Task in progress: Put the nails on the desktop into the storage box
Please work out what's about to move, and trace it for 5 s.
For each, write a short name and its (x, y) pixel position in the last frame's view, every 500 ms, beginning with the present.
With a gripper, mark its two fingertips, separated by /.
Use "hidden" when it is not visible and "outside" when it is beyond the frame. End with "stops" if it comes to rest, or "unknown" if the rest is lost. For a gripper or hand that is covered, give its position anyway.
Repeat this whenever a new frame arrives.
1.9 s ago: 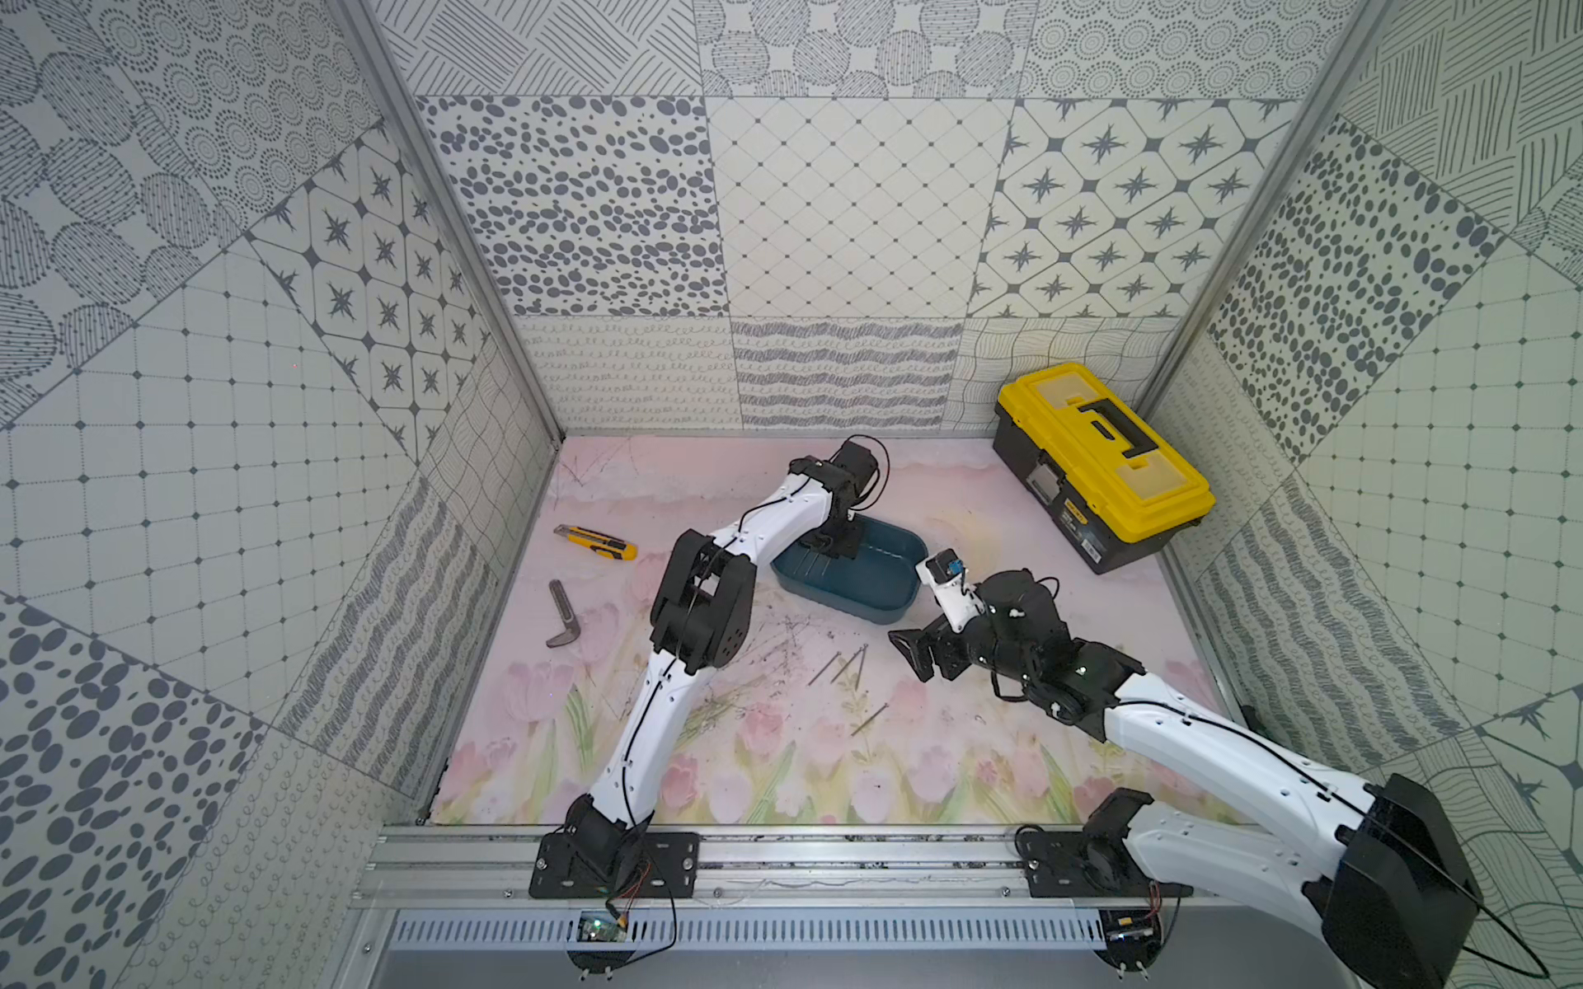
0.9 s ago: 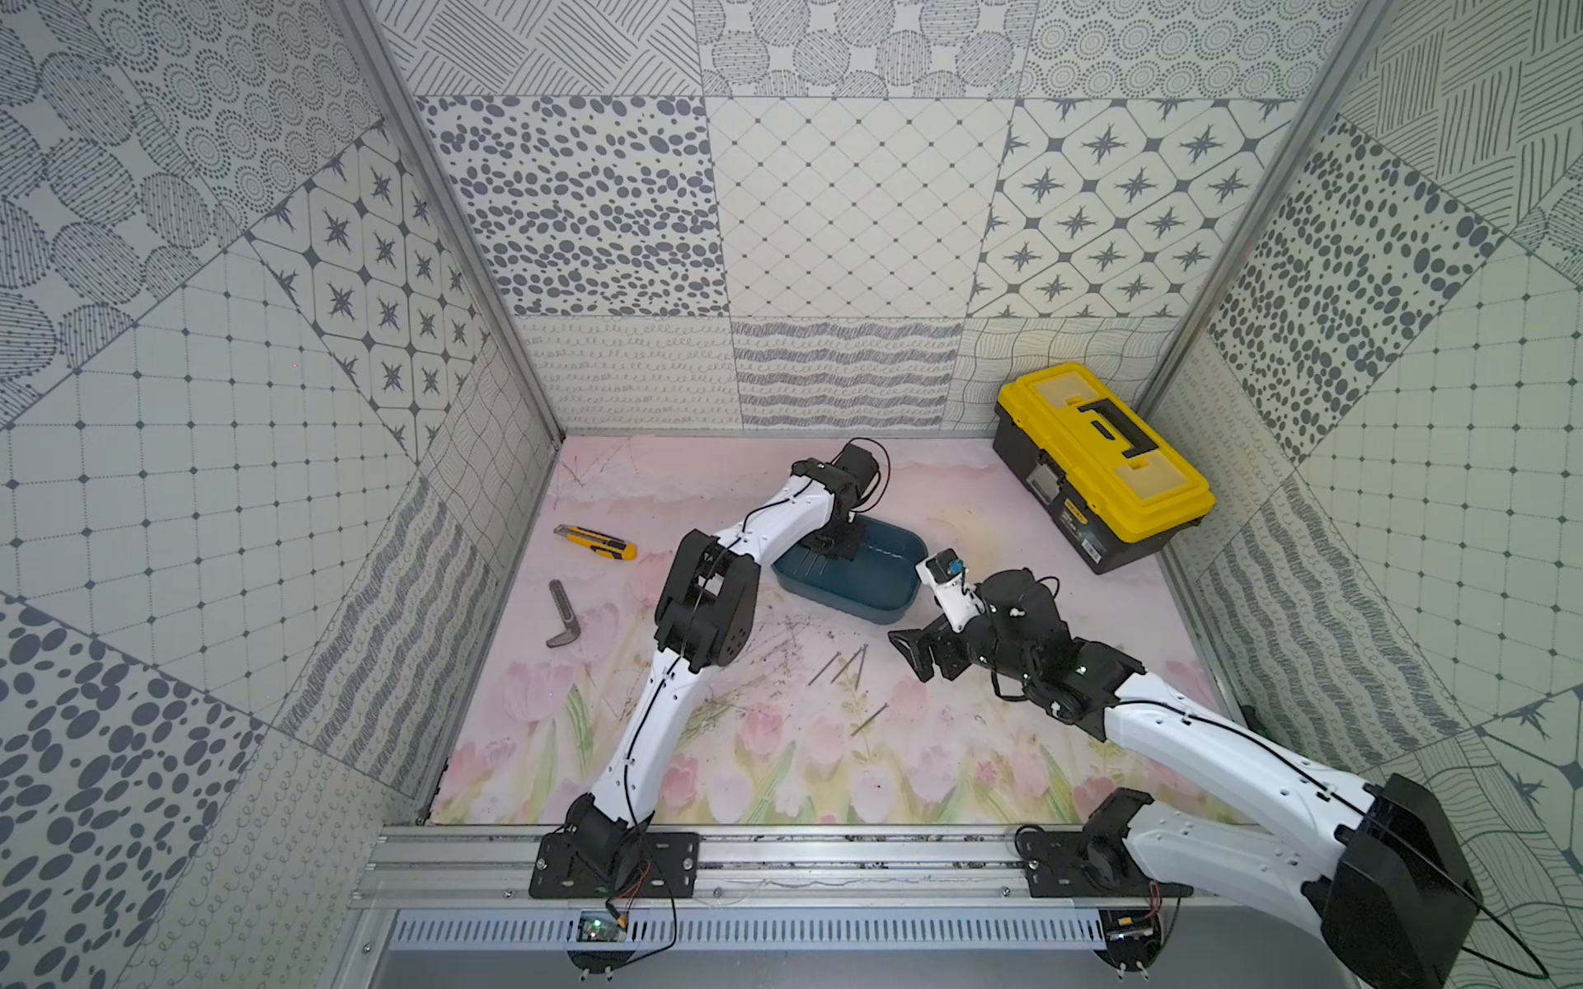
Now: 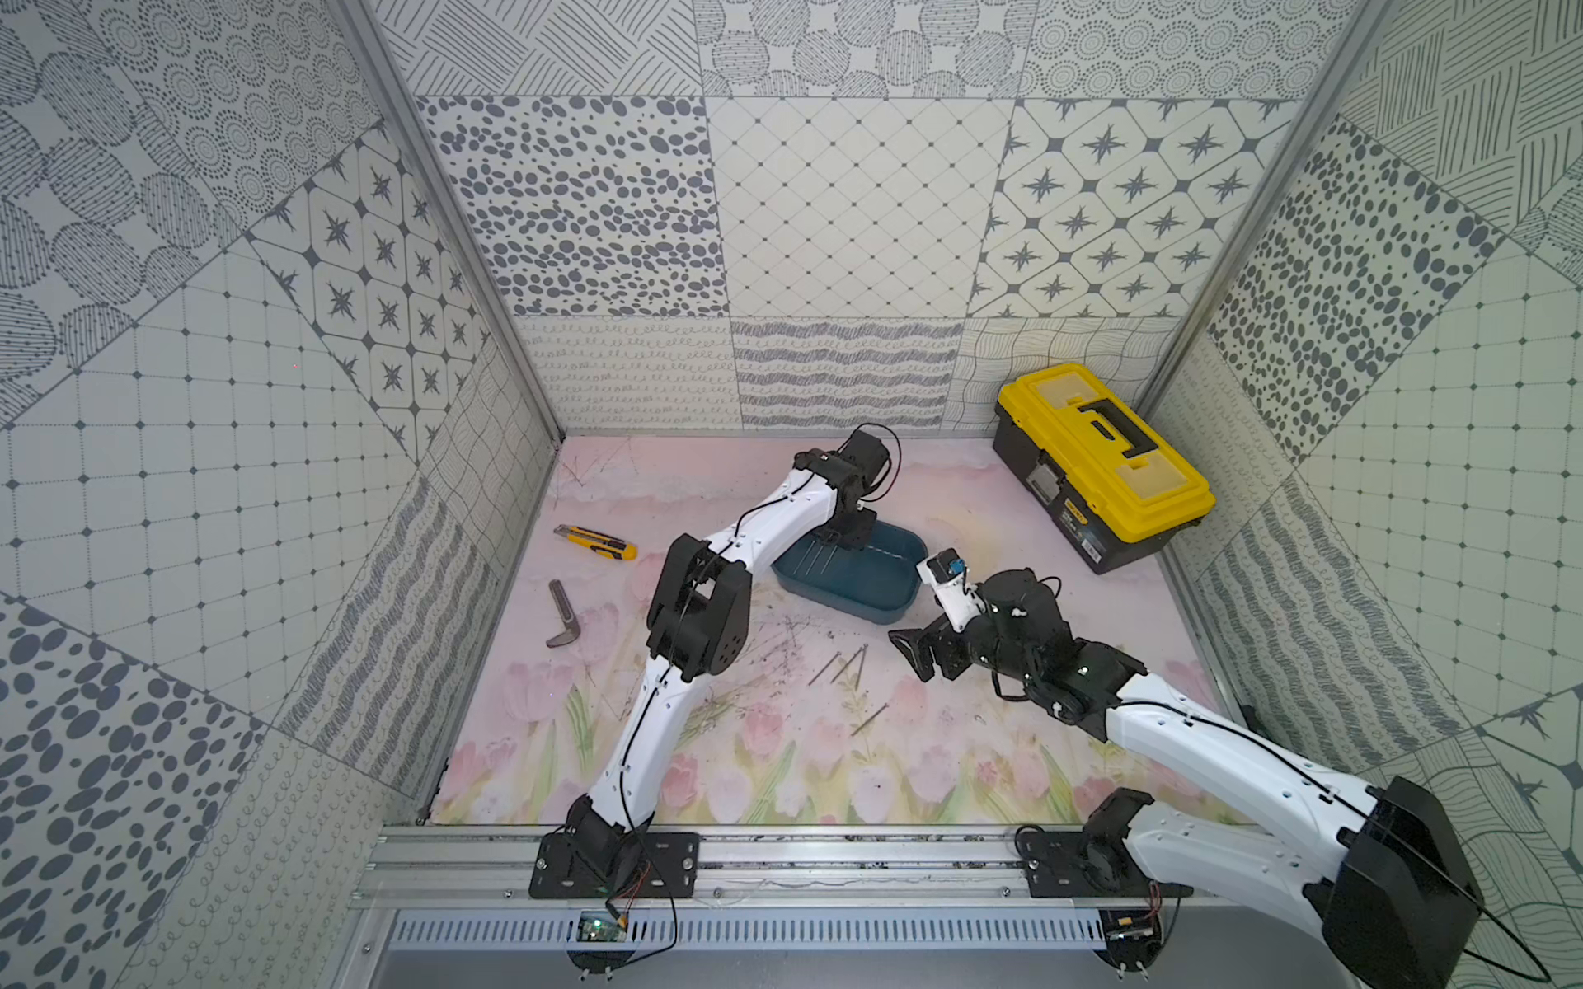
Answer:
robot's left gripper: (838, 537)/(847, 540) (808, 552)/(819, 556) (804, 629)/(818, 635) (828, 657)/(841, 664) (831, 660)/(843, 667) (827, 657)/(838, 663) (826, 659)/(837, 666) (825, 661)/(834, 667) (826, 662)/(832, 667) (826, 663)/(828, 664) (821, 650)/(823, 650)
robot's right gripper: (890, 635)/(936, 601) (890, 631)/(935, 596) (876, 669)/(915, 624) (882, 691)/(921, 645) stops

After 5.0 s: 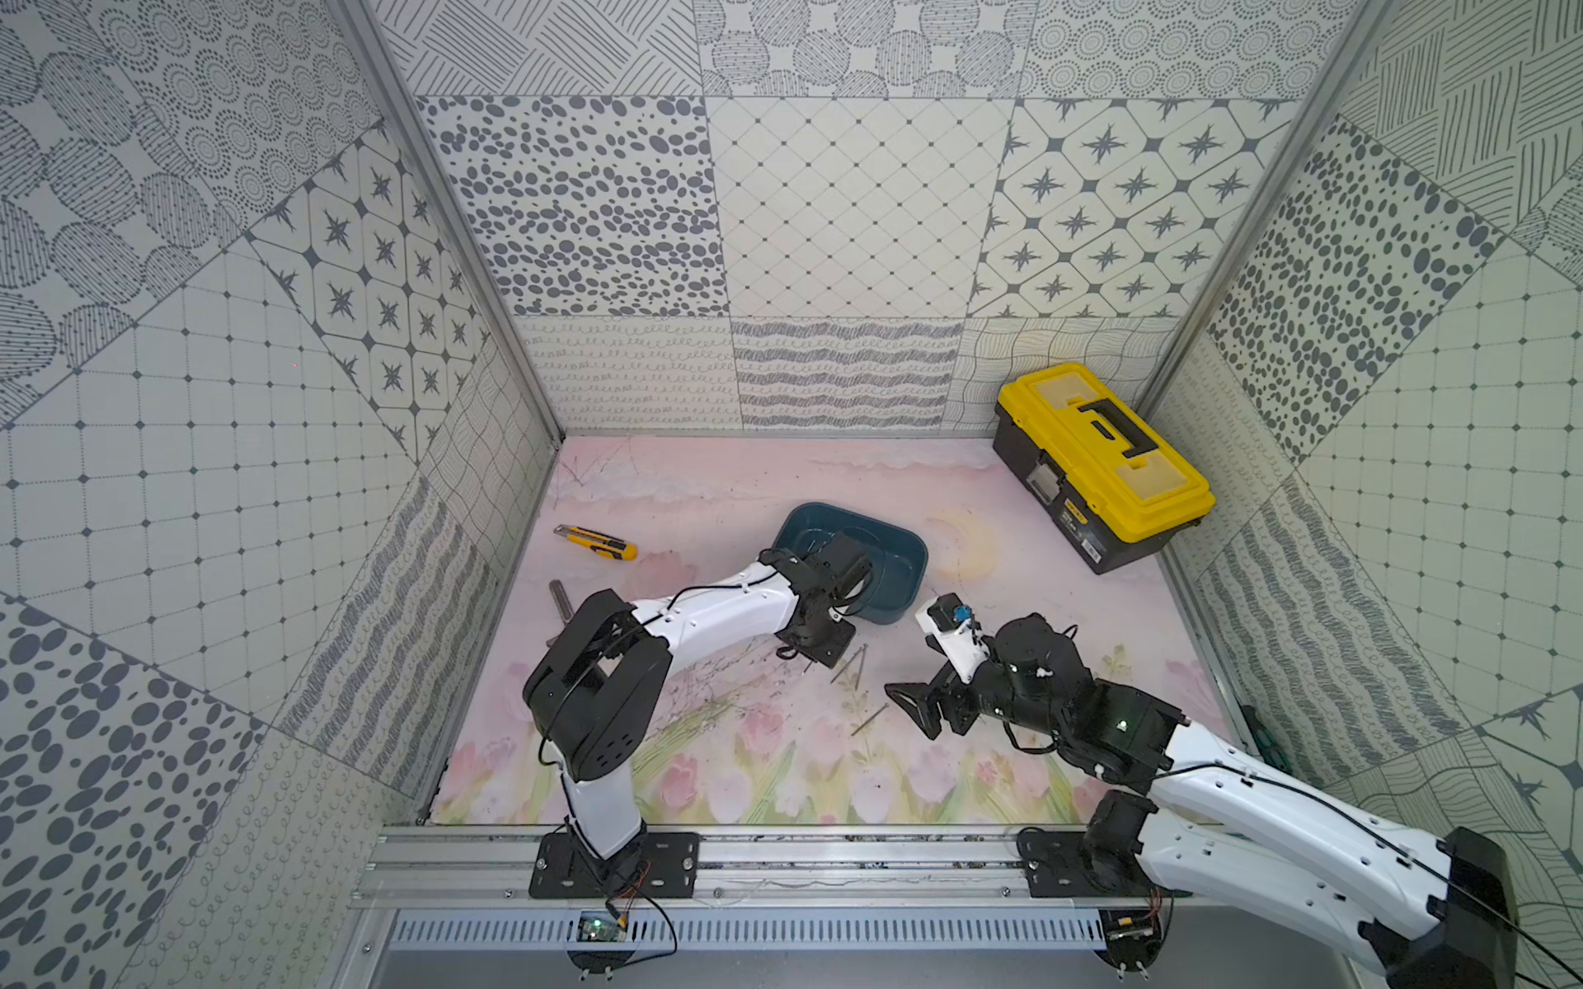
thin steel nail: (816, 655) (819, 595) (839, 556) (844, 553) (846, 559) (843, 566) (842, 568) (841, 569) (841, 569) (841, 569) hidden
robot's left gripper: (821, 647)/(822, 648) (829, 574)/(831, 574) (846, 540)/(847, 541) (855, 536)/(856, 537) (856, 548)/(857, 548) (852, 558)/(853, 558) (847, 554)/(848, 554) (846, 558)/(847, 558) (845, 557)/(848, 558) (845, 544)/(852, 547) (836, 544)/(846, 549)
robot's right gripper: (886, 691)/(926, 644) (883, 688)/(924, 641) (882, 682)/(925, 637) (891, 628)/(939, 595) stops

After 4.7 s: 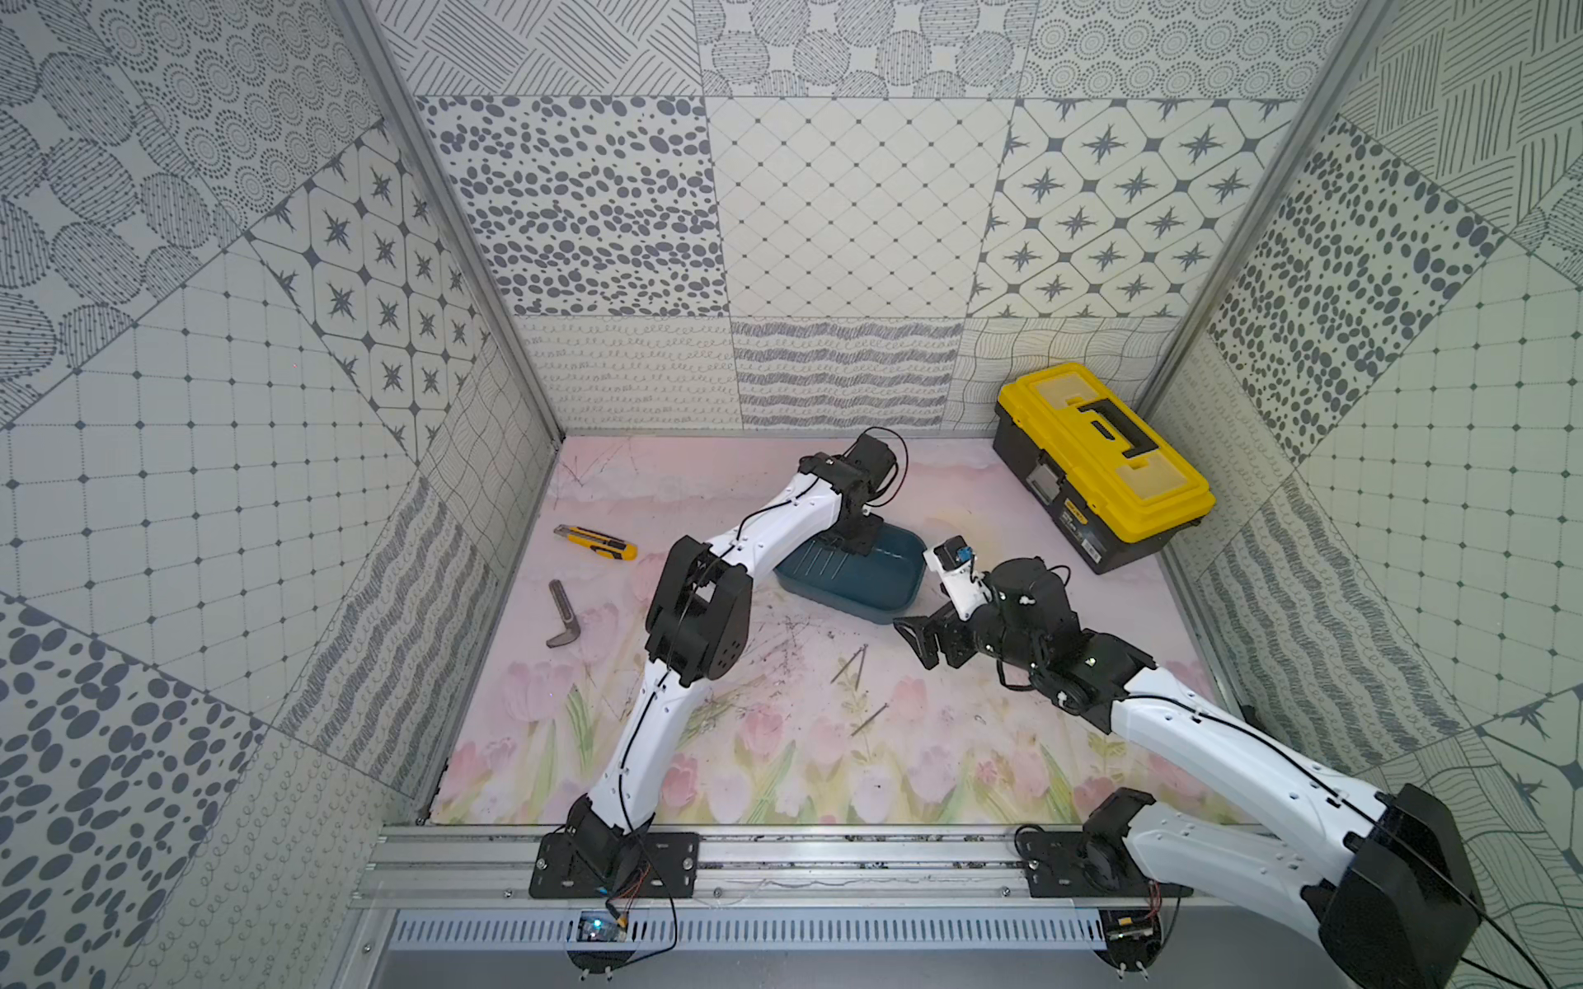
robot's left gripper: (846, 541)/(853, 544) (830, 561)/(843, 567) (822, 647)/(838, 655) (842, 669)/(857, 676) (845, 656)/(859, 663) (848, 652)/(860, 660) (845, 657)/(857, 665) (843, 661)/(854, 669) (845, 658)/(851, 663) (845, 661)/(847, 662) (841, 649)/(842, 650)
robot's right gripper: (895, 623)/(941, 589) (898, 634)/(943, 599) (888, 663)/(930, 622) (896, 681)/(938, 641) (896, 680)/(939, 641) (896, 680)/(939, 640) (896, 680)/(939, 640) (896, 680)/(939, 640) (896, 679)/(940, 639) (896, 680)/(941, 640) (904, 672)/(949, 628)

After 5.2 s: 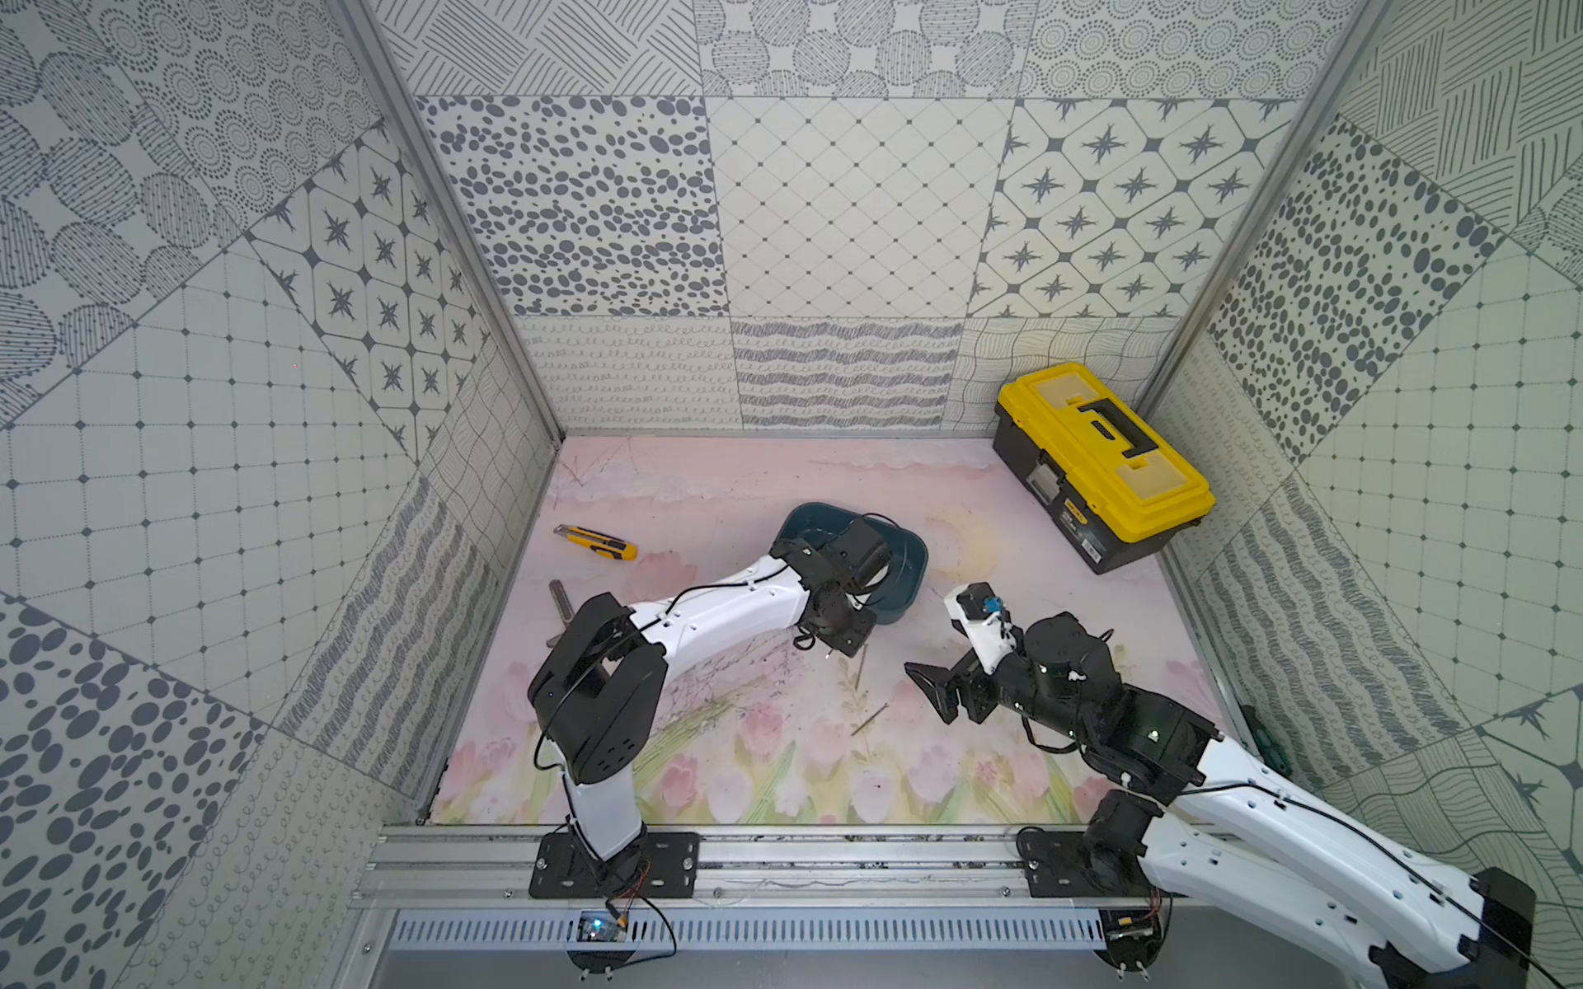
thin steel nail: (836, 645) (861, 584) stops
robot's left gripper: (844, 633)/(846, 634) (868, 570)/(869, 571) (871, 554)/(872, 554) (866, 561)/(867, 562) (864, 568)/(865, 568) (860, 566)/(861, 566) (858, 566)/(860, 567) (860, 562)/(861, 563) (859, 562)/(862, 563) (857, 561)/(864, 564) (863, 549)/(871, 553)
robot's right gripper: (906, 667)/(953, 623) (902, 656)/(951, 613) (919, 620)/(972, 591) stops

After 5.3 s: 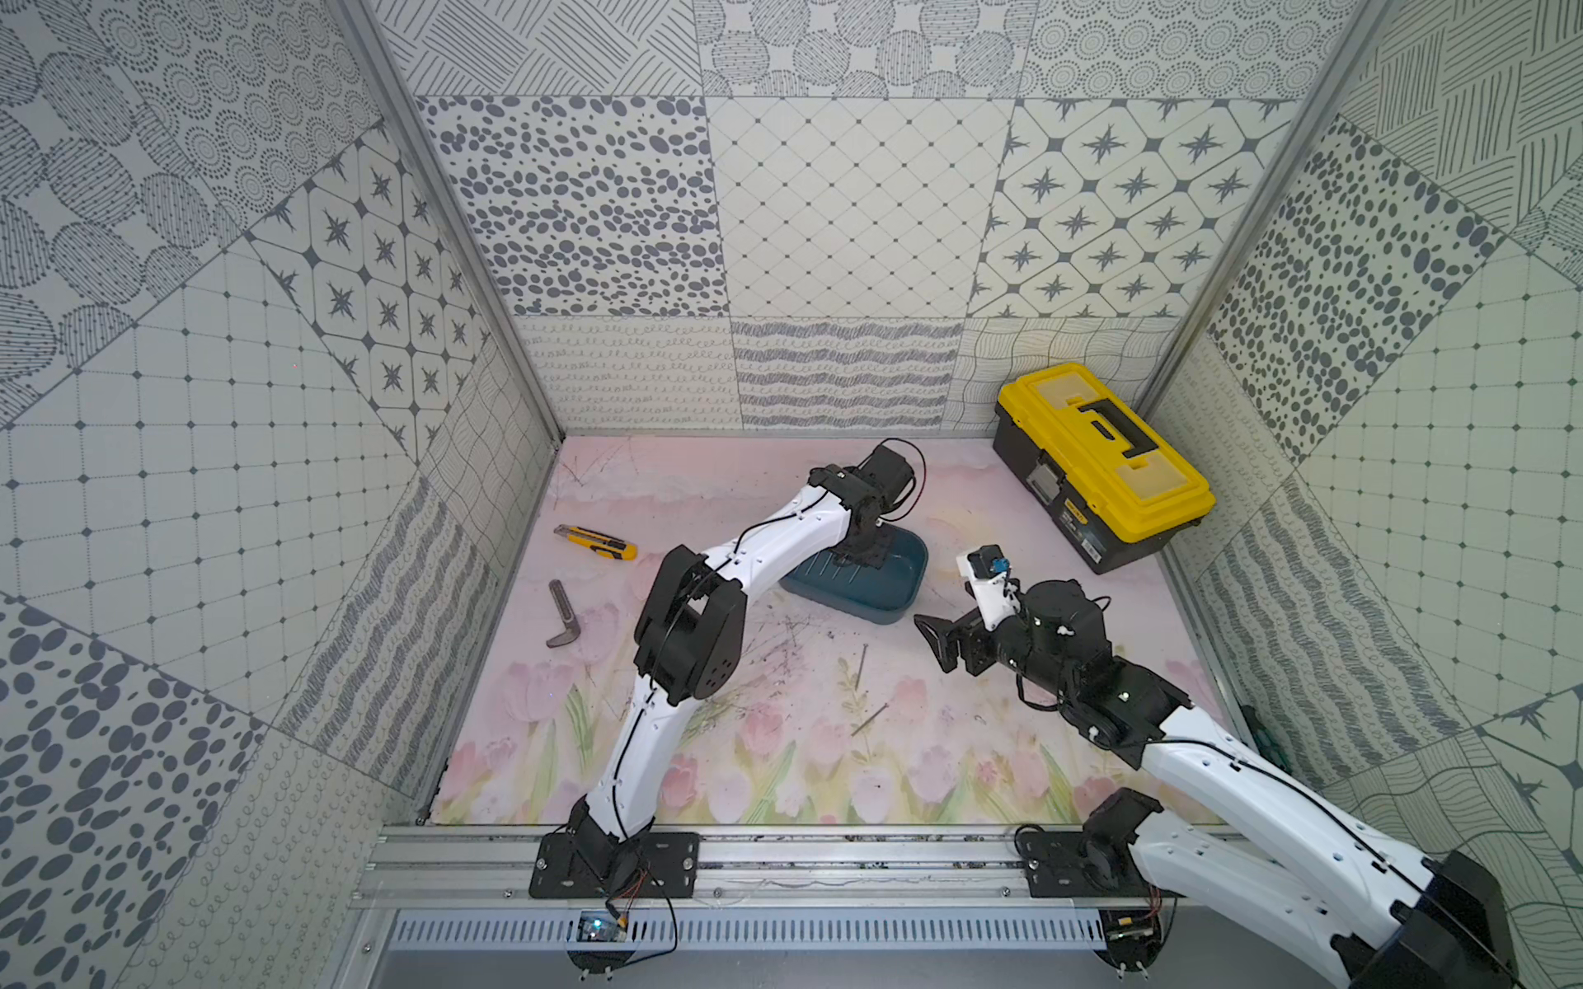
thin steel nail: (861, 665) (861, 665) (861, 665) (861, 665) (861, 665) (861, 665) (861, 665) (861, 665) (861, 665) (853, 653) (843, 638)
robot's left gripper: (856, 550)/(865, 554) (834, 589)/(846, 593) (842, 657)/(854, 661) (862, 665)/(874, 669) (867, 659)/(879, 663) (858, 659)/(870, 662) (856, 661)/(867, 664) (857, 662)/(866, 665) (864, 664)/(865, 665) (858, 662)/(859, 663) (852, 627)/(853, 628)
robot's right gripper: (916, 619)/(966, 587) (917, 628)/(965, 595) (906, 668)/(952, 628) stops

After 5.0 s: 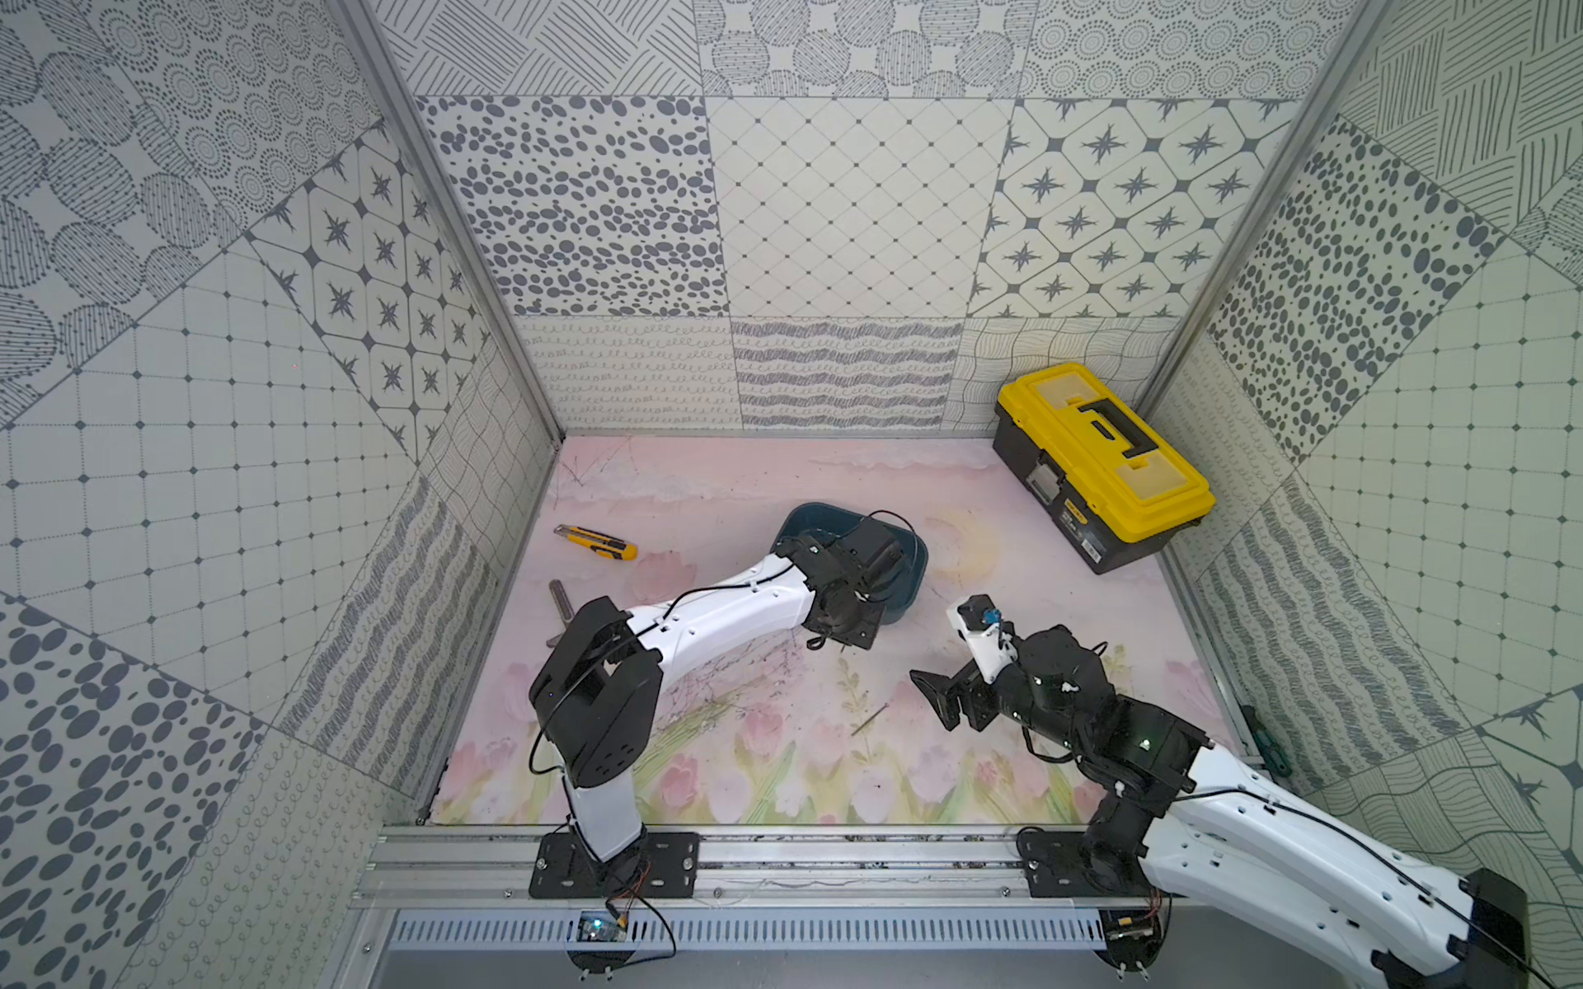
thin steel nail: (843, 638) (853, 567) (868, 558) (871, 567) stops
robot's left gripper: (852, 627)/(853, 628) (861, 546)/(862, 546) (876, 542)/(877, 542) (876, 556)/(877, 557) (878, 563)/(879, 564) (876, 568)/(877, 568) (876, 570)/(877, 571) (874, 568)/(879, 570) (879, 556)/(887, 558) (864, 559)/(873, 563) (830, 622)/(845, 629)
robot's right gripper: (911, 674)/(959, 633) (913, 683)/(961, 643) (908, 677)/(956, 640) (917, 640)/(968, 610) (921, 625)/(972, 597) (923, 622)/(974, 595) (923, 622)/(974, 595) (923, 622)/(973, 594) (924, 620)/(974, 592) (925, 625)/(974, 596) (920, 636)/(969, 605)

